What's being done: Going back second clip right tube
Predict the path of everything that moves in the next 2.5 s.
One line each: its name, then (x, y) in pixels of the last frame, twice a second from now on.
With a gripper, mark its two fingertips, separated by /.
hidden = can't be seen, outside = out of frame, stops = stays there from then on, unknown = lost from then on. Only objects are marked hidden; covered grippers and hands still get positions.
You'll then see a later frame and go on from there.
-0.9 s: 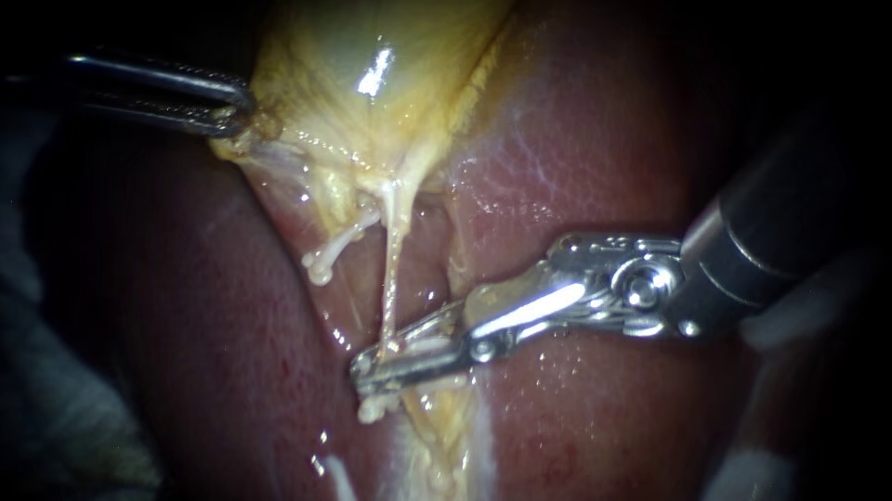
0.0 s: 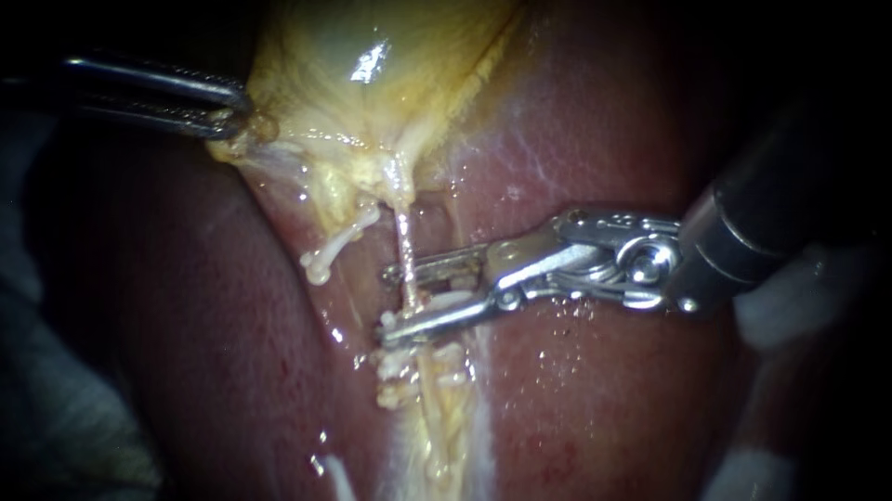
white surgical clip: (426, 313) (426, 338) (435, 319) (426, 324) (431, 326) (450, 331)
yellow-green gallbladder: (378, 89) (375, 90) (375, 89) (373, 89) (378, 89) (401, 96)
left gripper: (251, 99)/(241, 128) (248, 100)/(237, 128) (247, 100)/(236, 128) (244, 98)/(233, 127) (253, 98)/(242, 128) (300, 111)/(288, 141)
right gripper: (383, 276)/(379, 338) (382, 316)/(383, 388) (394, 284)/(394, 358) (454, 251)/(458, 336) (521, 228)/(527, 323) (532, 234)/(538, 330)

